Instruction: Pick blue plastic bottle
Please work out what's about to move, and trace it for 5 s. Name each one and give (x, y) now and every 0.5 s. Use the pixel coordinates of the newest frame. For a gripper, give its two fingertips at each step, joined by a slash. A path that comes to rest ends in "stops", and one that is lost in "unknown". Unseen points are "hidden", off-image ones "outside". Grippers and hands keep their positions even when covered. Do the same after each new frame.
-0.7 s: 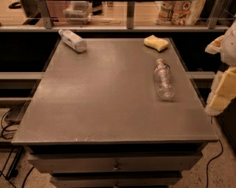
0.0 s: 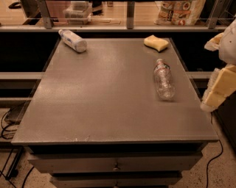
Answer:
robot gripper: (206, 108)/(206, 47) (186, 94)/(195, 36) (179, 90)/(190, 32) (161, 83)/(173, 31) (141, 75)/(154, 27) (122, 67)/(136, 23) (117, 65)/(132, 22) (112, 65)/(129, 25) (103, 66)/(124, 31) (94, 66)/(118, 37) (88, 64)/(113, 38)

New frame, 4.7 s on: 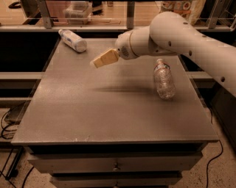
white plastic bottle with blue label: (73, 41) (73, 41) (73, 41) (73, 41) (73, 41) (73, 41) (72, 41) (71, 41) (70, 41) (69, 40) (73, 30)
robot gripper: (92, 65)/(117, 37) (87, 64)/(111, 38) (81, 63)/(106, 39) (76, 62)/(100, 39) (73, 60)/(95, 39) (70, 57)/(91, 38) (68, 54)/(86, 38) (66, 50)/(81, 38) (65, 47)/(76, 37) (65, 44)/(76, 36) (71, 33)/(80, 24)

